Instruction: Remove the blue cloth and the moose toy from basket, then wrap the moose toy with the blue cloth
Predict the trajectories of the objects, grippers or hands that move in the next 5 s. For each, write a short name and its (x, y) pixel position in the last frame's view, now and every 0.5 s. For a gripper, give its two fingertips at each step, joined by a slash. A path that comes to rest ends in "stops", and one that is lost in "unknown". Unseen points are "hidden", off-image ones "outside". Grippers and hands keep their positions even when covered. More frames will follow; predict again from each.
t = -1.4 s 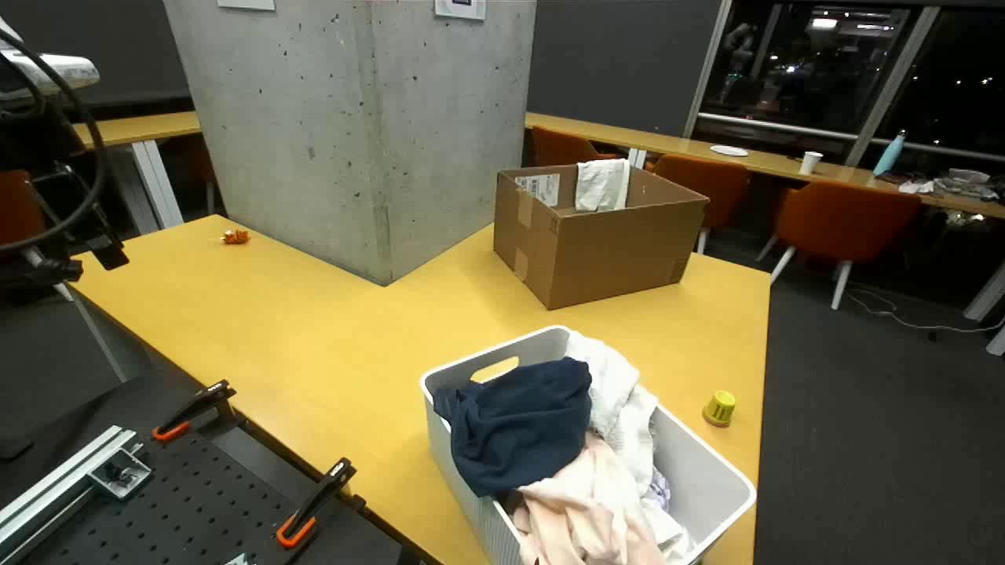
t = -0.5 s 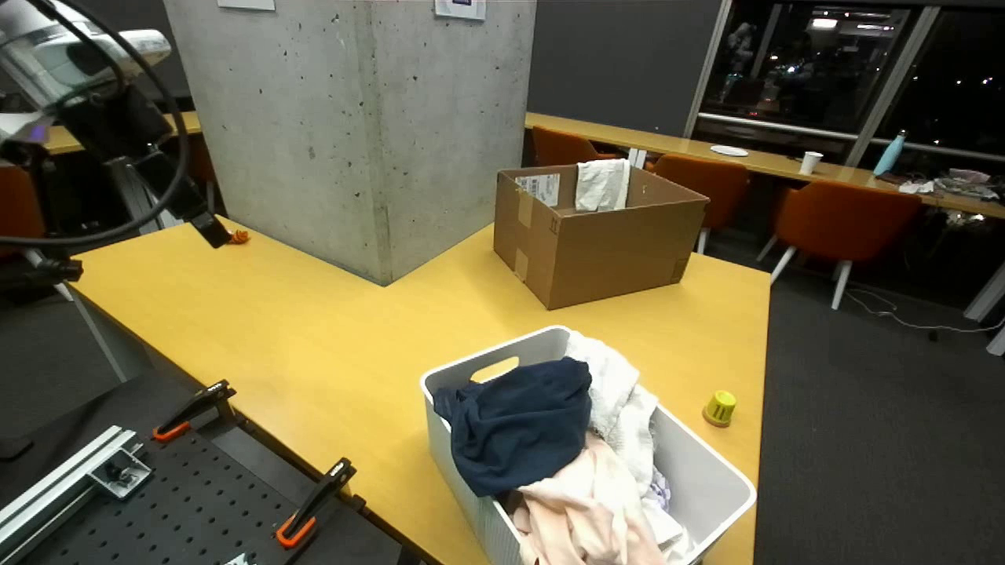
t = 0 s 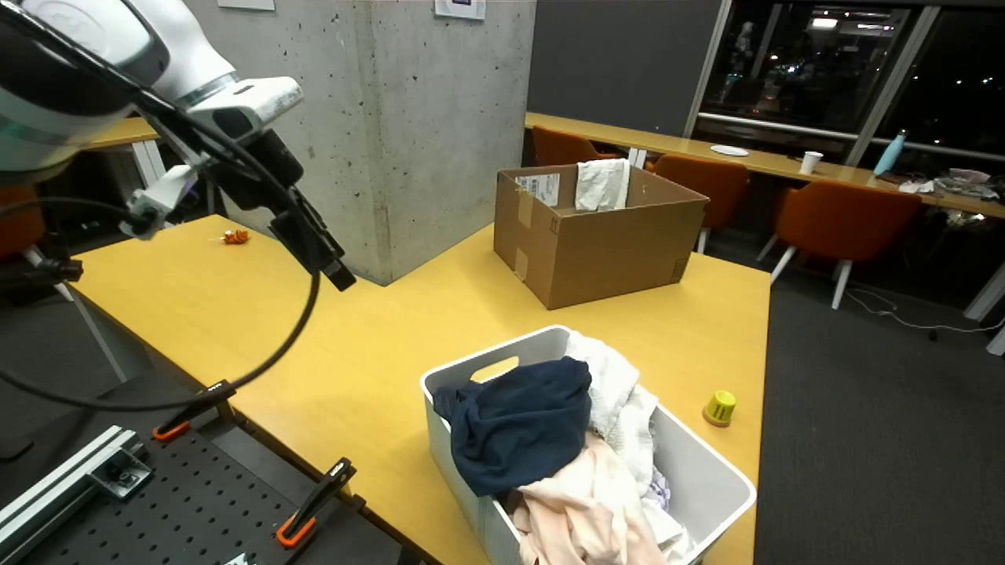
dark blue cloth: (512, 424) (512, 424) (512, 424) (512, 424) (512, 421) (513, 416) (510, 387) (486, 311) (367, 244) (312, 296) (308, 328)
gripper: (350, 282)/(339, 257) (414, 334)/(403, 293) (458, 405)/(451, 347) (536, 402)/(521, 348) (541, 414)/(525, 367) (539, 406)/(532, 385) (543, 343)/(542, 339) (486, 209)/(483, 207) (361, 128)/(358, 126) (345, 112)/(329, 104) (402, 201)/(379, 182)

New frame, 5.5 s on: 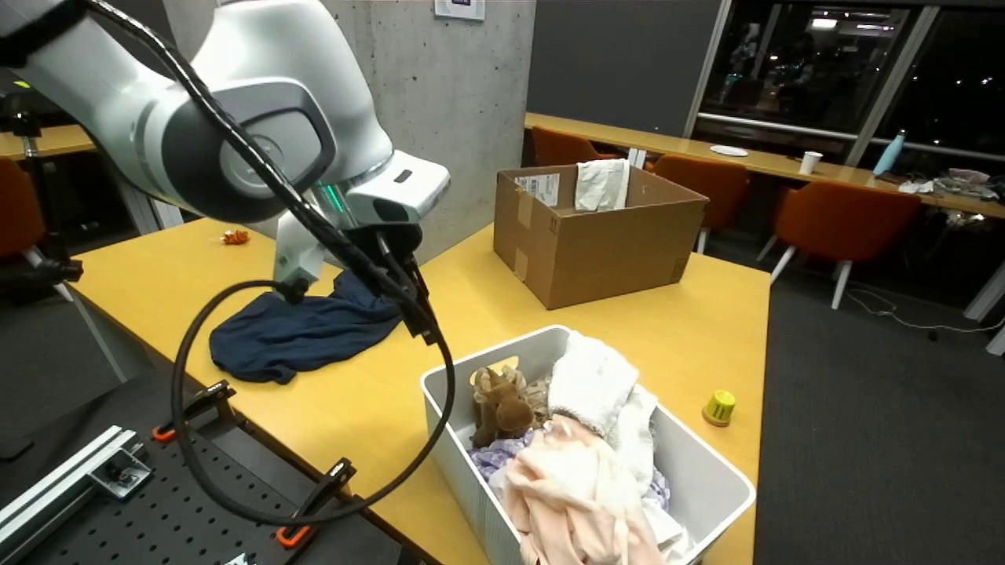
brown plush moose toy: (502, 408) (502, 408) (502, 408) (504, 411) (505, 417) (516, 408) (510, 311) (471, 253) (392, 239) (313, 226) (276, 238)
gripper: (437, 339)/(421, 297) (474, 377)/(459, 331) (504, 399)/(490, 354) (509, 434)/(498, 392) (510, 438)/(506, 420) (540, 427)/(539, 423) (556, 330)/(554, 327) (470, 188)/(468, 186) (308, 129)/(306, 128) (285, 173)/(283, 172) (295, 219)/(292, 219)

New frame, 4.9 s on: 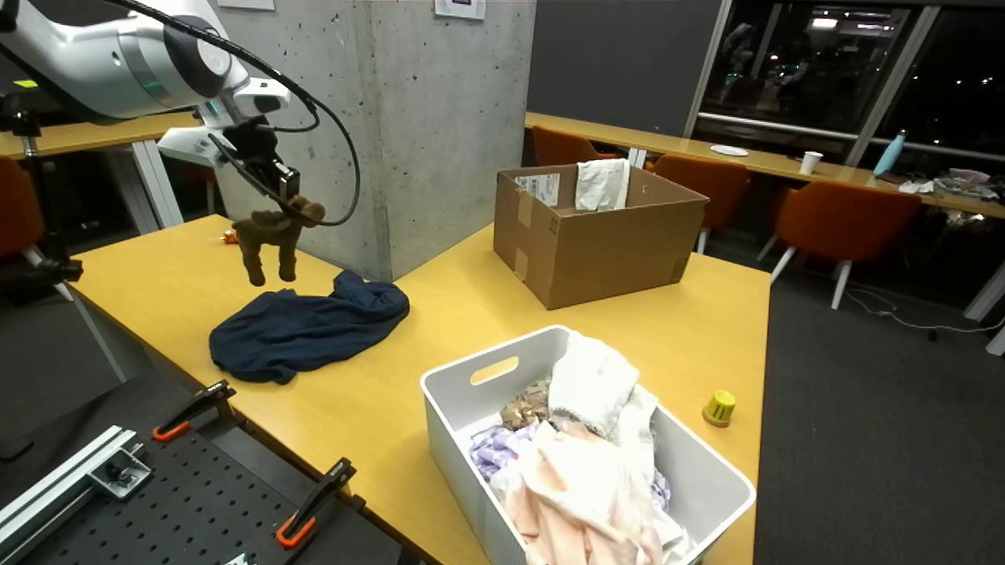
brown plush moose toy: (275, 234) (285, 264) (297, 288) (313, 294) (319, 297) (319, 297) (319, 297) (319, 298) (319, 299) (320, 300) (334, 300)
gripper: (296, 214)/(293, 213) (298, 251)/(296, 251) (317, 266)/(312, 265) (341, 259)/(320, 254) (361, 263)/(333, 256) (370, 287)/(343, 277) (392, 292)/(367, 280) (399, 298)/(375, 286) (399, 302)/(384, 294) (394, 305)/(393, 304) (420, 312)/(419, 311)

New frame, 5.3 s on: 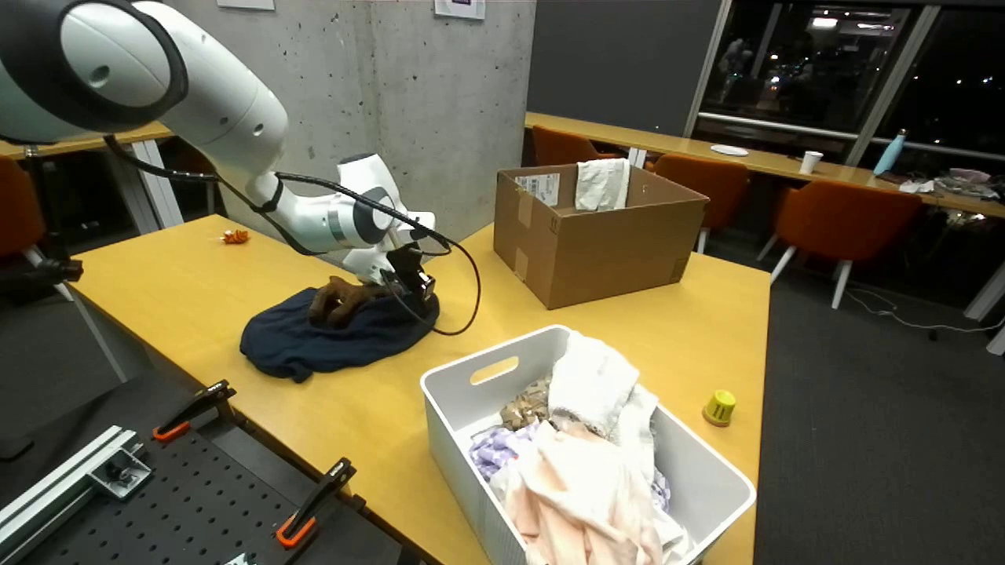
brown plush moose toy: (347, 300) (350, 300) (339, 301) (327, 303) stops
gripper: (428, 305)/(427, 305) (410, 265)/(409, 265) (362, 245)/(361, 245) (335, 258)/(334, 258) (337, 268)/(329, 267) (332, 247)/(308, 247) (304, 258)/(273, 260) (281, 293)/(243, 294) (264, 310)/(222, 312) (270, 327)/(227, 329) (270, 329)/(246, 330)

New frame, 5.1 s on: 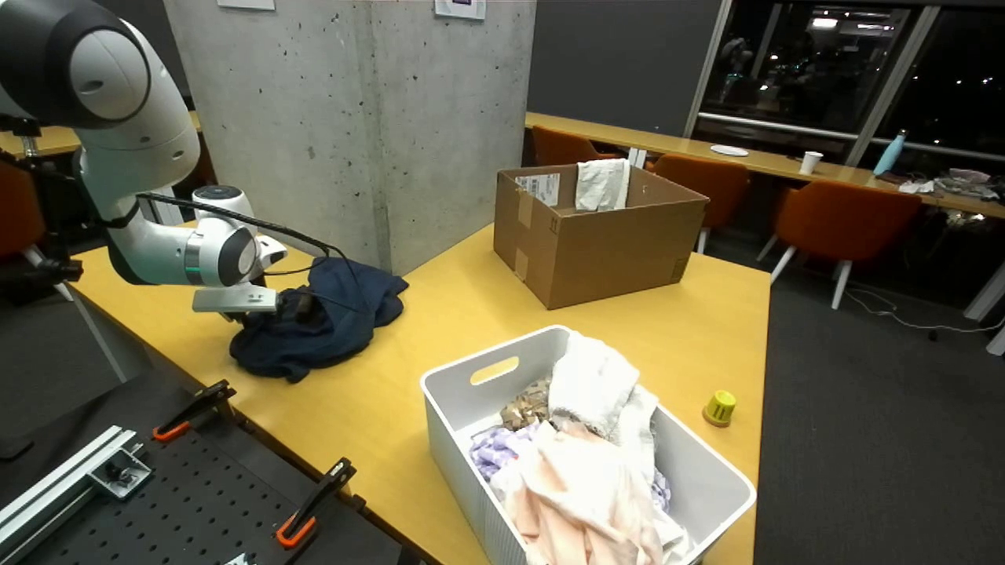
dark blue cloth: (320, 320) (322, 319) (327, 315) (337, 313) (343, 312) (340, 305) (340, 294) (354, 297) (364, 302) stops
brown plush moose toy: (324, 303) (324, 303) (327, 302) (335, 300) (342, 298) (339, 293) (338, 285) (350, 288) (360, 292) stops
gripper: (267, 328)/(249, 328) (270, 316)/(268, 316) (301, 296)/(300, 296) (327, 276)/(326, 276) (332, 277)/(331, 277) (310, 259)/(309, 259) (304, 235)/(302, 235) (333, 243)/(331, 243) (351, 270)/(349, 270) (354, 293)/(352, 293) (370, 289)/(350, 290)

